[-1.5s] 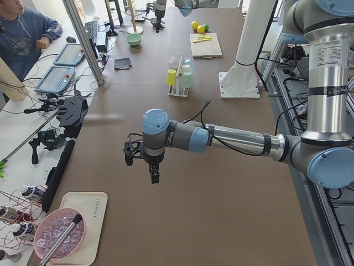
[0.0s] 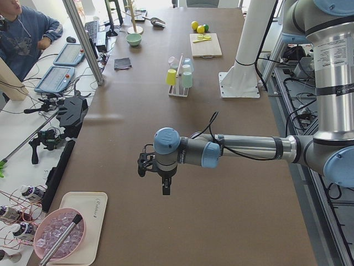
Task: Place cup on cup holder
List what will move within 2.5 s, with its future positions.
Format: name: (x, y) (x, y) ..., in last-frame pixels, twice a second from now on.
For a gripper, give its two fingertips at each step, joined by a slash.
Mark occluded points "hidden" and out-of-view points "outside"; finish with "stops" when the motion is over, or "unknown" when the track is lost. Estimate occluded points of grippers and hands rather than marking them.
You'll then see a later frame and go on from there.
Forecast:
robot's left gripper: (166, 191)/(167, 172) (170, 194)/(171, 174) (172, 192)/(172, 173) (171, 190)/(171, 171) (173, 189)/(173, 170) (174, 191)/(174, 171)

